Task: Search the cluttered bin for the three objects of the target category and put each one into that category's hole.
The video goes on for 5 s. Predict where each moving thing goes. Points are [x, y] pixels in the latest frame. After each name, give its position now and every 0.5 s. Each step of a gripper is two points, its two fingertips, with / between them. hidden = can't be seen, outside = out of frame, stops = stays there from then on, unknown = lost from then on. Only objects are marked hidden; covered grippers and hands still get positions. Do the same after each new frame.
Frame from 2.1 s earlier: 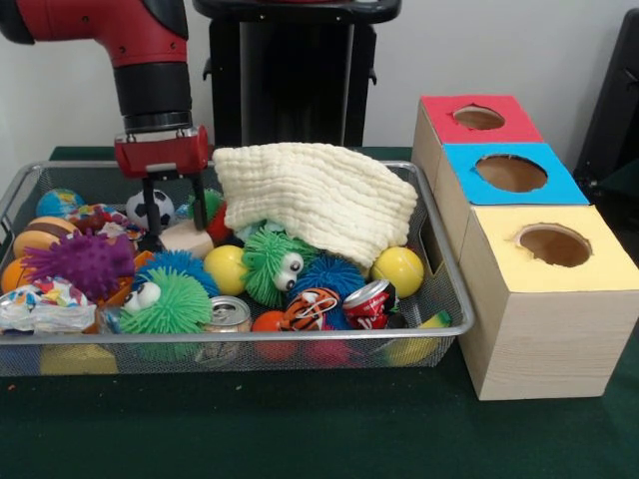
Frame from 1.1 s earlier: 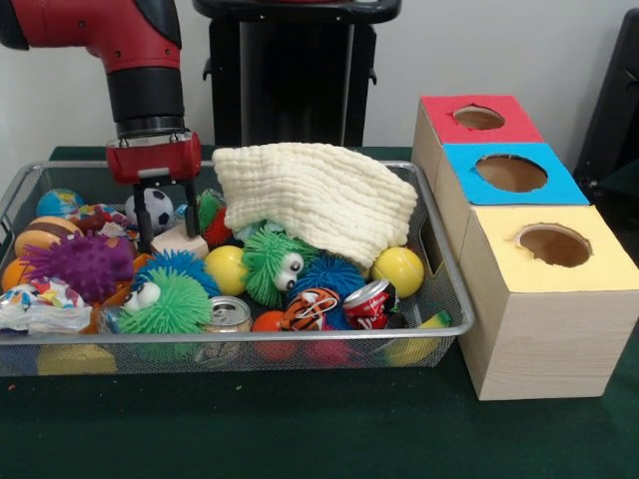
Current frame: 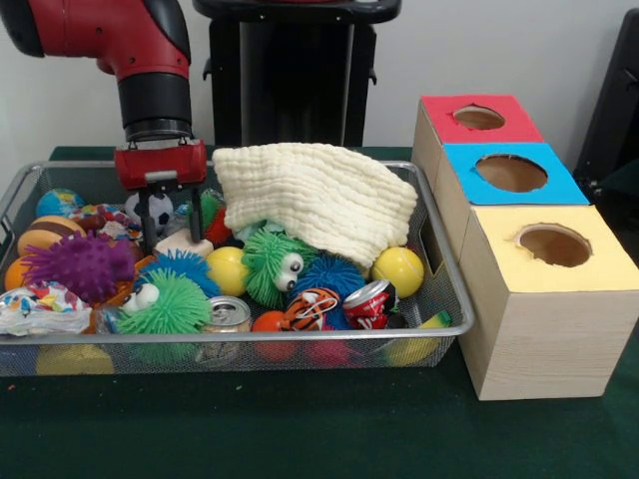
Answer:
small soccer ball: [149, 211] [149, 211] [146, 211] [141, 211] [141, 211] [138, 211] [133, 210] stops
gripper: [188, 243]/[152, 247] [189, 242]/[154, 245] [184, 240]/[148, 242] [189, 213]/[155, 214] [203, 190]/[170, 189] [201, 191]/[169, 192] [192, 209]/[161, 211] [192, 211]/[162, 214] [180, 212]/[172, 212] [175, 212]/[175, 212] [191, 196]/[191, 196]

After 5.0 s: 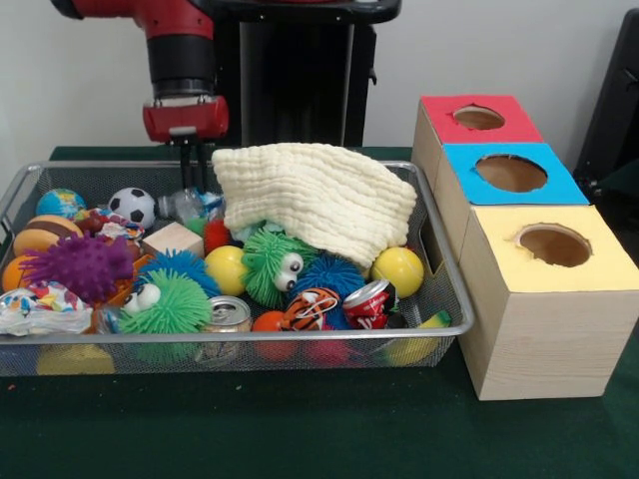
crushed clear plastic bottle: [197, 207] [189, 143] [201, 111] [208, 123] [210, 146] stops
gripper: [191, 196]/[191, 196] [198, 128]/[198, 128] [201, 91]/[201, 91] [196, 49]/[196, 49] [223, 4]/[223, 4] [294, 60]/[294, 60] [297, 90]/[267, 90] [291, 94]/[258, 93] [284, 100]/[254, 100] [272, 98]/[243, 96] [263, 91]/[234, 89]

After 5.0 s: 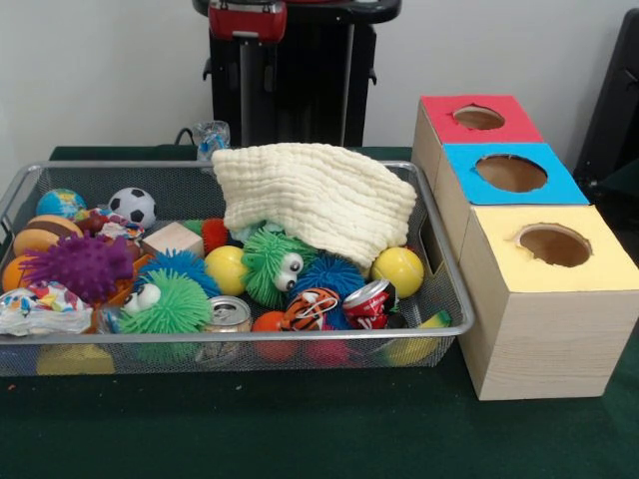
gripper: [263, 91]/[234, 89] [252, 88]/[225, 86] [246, 103]/[219, 102] [240, 118]/[213, 117] [235, 122]/[209, 120] [223, 123]/[197, 121] [226, 123]/[200, 121] [225, 133]/[199, 131] [218, 144]/[192, 141] [221, 146]/[195, 143] [209, 147]/[209, 147]

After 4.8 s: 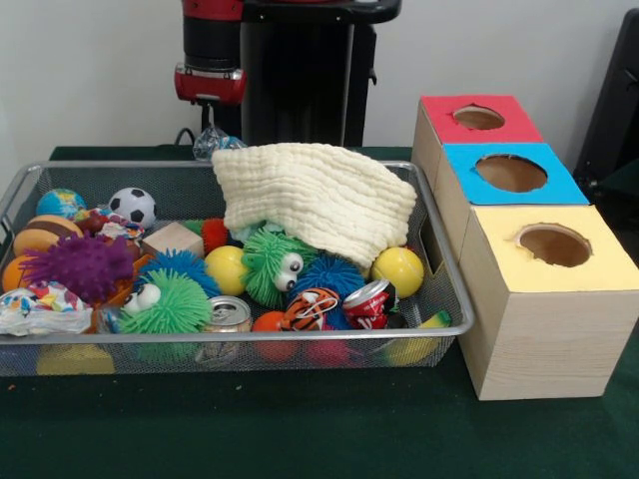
crushed clear plastic bottle: [223, 149] [225, 149] [217, 145] [198, 128] [192, 107] [197, 78] [211, 48] [260, 34] [329, 42] [333, 50] [336, 57]
gripper: [209, 146]/[208, 146] [210, 147]/[210, 147] [203, 144]/[203, 144] [171, 122]/[171, 122] [163, 101]/[163, 101] [179, 73]/[179, 73] [186, 40]/[186, 40] [243, 30]/[243, 30] [308, 39]/[308, 39] [299, 45]/[299, 45] [307, 50]/[307, 50]

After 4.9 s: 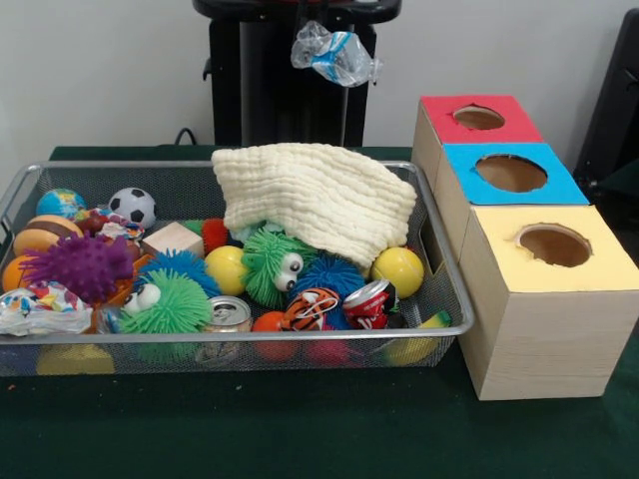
crushed clear plastic bottle: [334, 55] [340, 63] [350, 70] [367, 72] [379, 72] [392, 75] [402, 82] [406, 89] [415, 93] [435, 98] [462, 113]
gripper: [305, 49]/[305, 49] [314, 56]/[314, 56] [318, 61]/[318, 61] [339, 62]/[339, 62] [351, 62]/[351, 62] [361, 64]/[361, 64] [377, 71]/[377, 71] [376, 76]/[376, 76] [385, 78]/[385, 78] [404, 81]/[404, 81] [431, 93]/[431, 93]

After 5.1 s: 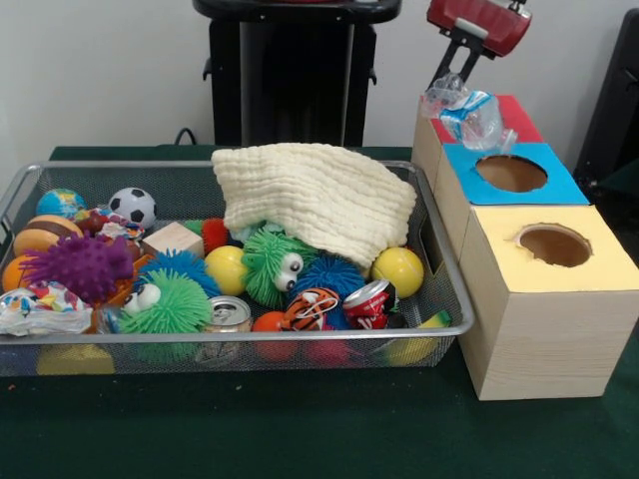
crushed clear plastic bottle: [467, 117] [473, 137] [464, 148] [468, 148] [472, 147] [468, 146] [483, 147] [502, 146] [508, 154] [504, 166] [504, 166]
gripper: [435, 97]/[435, 97] [443, 119]/[443, 119] [435, 131]/[435, 131] [440, 128]/[440, 128] [444, 127]/[444, 127] [438, 125]/[438, 125] [455, 126]/[455, 126] [475, 125]/[475, 125] [488, 128]/[480, 122] [501, 136]/[469, 115] [501, 135]/[470, 115]

